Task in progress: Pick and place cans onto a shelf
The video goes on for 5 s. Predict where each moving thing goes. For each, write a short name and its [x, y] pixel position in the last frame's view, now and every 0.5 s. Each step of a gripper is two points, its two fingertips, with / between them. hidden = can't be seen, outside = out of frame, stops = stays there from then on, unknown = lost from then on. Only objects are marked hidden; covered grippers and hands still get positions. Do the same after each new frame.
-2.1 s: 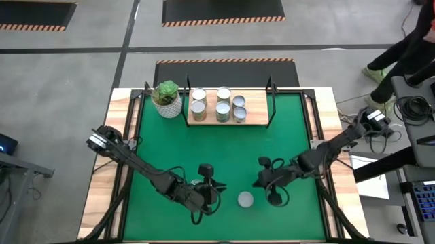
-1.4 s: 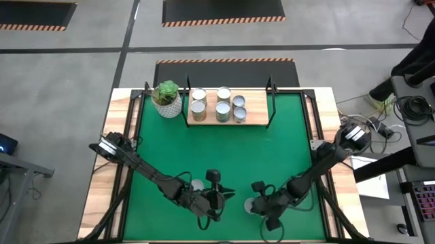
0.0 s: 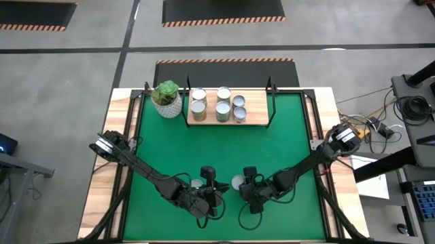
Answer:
can with orange label: [239, 182] [243, 177] [248, 159] [251, 137] hidden hidden [249, 144] hidden [245, 150] stops
robot's left gripper: [229, 185]/[229, 187] [228, 181]/[228, 183] [222, 172]/[222, 173] [208, 149]/[208, 151] [205, 148]/[205, 150] [205, 148]/[205, 150] [205, 148]/[206, 150] [207, 151]/[208, 153] [212, 161]/[212, 163] [232, 161]/[232, 163] [242, 162]/[242, 164]
robot's right gripper: [241, 195]/[240, 188] [241, 191]/[241, 191] [247, 169]/[247, 169] [246, 124]/[246, 124] [255, 102]/[255, 102] [247, 126]/[247, 126] [242, 152]/[242, 152] [240, 153]/[240, 152] [248, 149]/[250, 144] [255, 145]/[256, 144] [251, 140]/[251, 140]

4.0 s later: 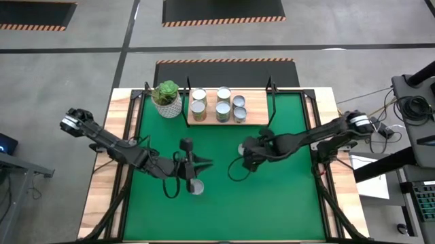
can with orange label: [245, 150] [245, 150] [245, 150] [242, 153] [240, 155] [239, 155] [239, 156] [239, 157] [239, 156] [239, 156] [241, 153]
robot's left gripper: [212, 161]/[212, 163] [232, 161]/[232, 163] [242, 162]/[242, 164] [238, 156]/[238, 158] [231, 151]/[231, 153] [233, 160]/[233, 161] [231, 154]/[231, 156] [226, 154]/[226, 156] [221, 154]/[221, 156] [212, 153]/[212, 155] [212, 153]/[212, 155]
robot's right gripper: [248, 149]/[250, 144] [255, 145]/[256, 144] [251, 140]/[251, 140] [247, 148]/[247, 148] [248, 161]/[248, 161] [248, 150]/[248, 150] [246, 159]/[246, 159] [248, 159]/[248, 159] [240, 162]/[240, 161] [240, 165]/[240, 158] [240, 162]/[240, 162]

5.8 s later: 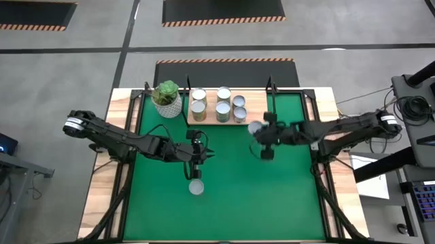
can with orange label: [256, 129] hidden hidden hidden hidden hidden hidden [258, 113] hidden hidden hidden
robot's left gripper: [214, 152]/[214, 154] [214, 152]/[214, 154] [214, 152]/[214, 154] [214, 152]/[214, 154] [214, 152]/[214, 154] [214, 152]/[214, 154] [215, 152]/[215, 154] [218, 147]/[218, 149] [210, 132]/[211, 133] [207, 132]/[208, 134] [205, 131]/[205, 133]
robot's right gripper: [253, 135]/[253, 135] [255, 114]/[255, 114] [255, 117]/[255, 117] [254, 120]/[254, 119] [255, 119]/[255, 116] [257, 124]/[257, 123] [256, 120]/[256, 120] [256, 127]/[256, 127] [254, 113]/[254, 113] stops

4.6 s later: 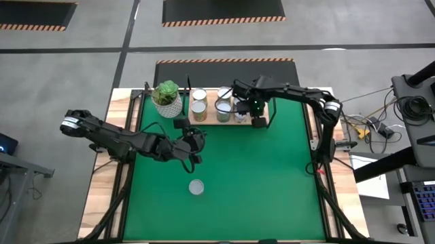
robot's left gripper: [206, 131]/[206, 133] [205, 131]/[205, 133] [201, 132]/[202, 134] [196, 132]/[196, 134] stops
robot's right gripper: [254, 114]/[254, 114] [256, 112]/[256, 112] [255, 111]/[255, 111] [254, 110]/[254, 110] [252, 106]/[252, 106] [253, 103]/[253, 103] [254, 114]/[254, 114] [253, 114]/[253, 114] [256, 112]/[256, 112] [259, 108]/[259, 108] [240, 135]/[240, 135]

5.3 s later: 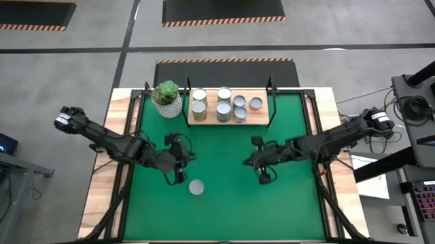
can with pale blue label: [196, 187] [196, 187] [237, 163] [241, 161] [241, 161] [242, 159] [246, 151] [254, 126] [258, 115] stops
robot's left gripper: [196, 156]/[197, 158] [178, 192]/[178, 193] [214, 183]/[214, 184] [218, 183]/[218, 185] [219, 169]/[219, 170] [214, 163]/[214, 165] stops
robot's right gripper: [242, 163]/[242, 163] [243, 167]/[243, 167] [246, 170]/[246, 170] [248, 167]/[248, 166] [241, 174]/[240, 166] [240, 168]/[240, 167] [246, 157]/[246, 156] [253, 127]/[253, 126] [252, 121]/[252, 121] stops

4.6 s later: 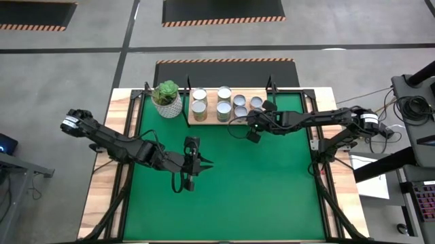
can with pale blue label: [258, 115] [257, 115] hidden [264, 144] hidden hidden hidden hidden [239, 156] [227, 164] [224, 166]
robot's left gripper: [213, 163]/[213, 165] [213, 163]/[213, 165] [213, 163]/[213, 165] [212, 163]/[212, 165] [212, 163]/[212, 165] [212, 163]/[212, 165] [212, 163]/[212, 165] [215, 163]/[214, 165] [222, 165]/[222, 167] [227, 173]/[227, 175] [220, 168]/[220, 169]
robot's right gripper: [252, 119]/[252, 119] [251, 120]/[252, 119] [251, 121]/[253, 117] [253, 148]/[253, 147] [266, 154]/[270, 148] [268, 158]/[276, 146] [264, 156]/[271, 146] [259, 150]/[266, 140] [252, 159]/[255, 145] [251, 163]/[252, 153] [249, 165]/[250, 156]

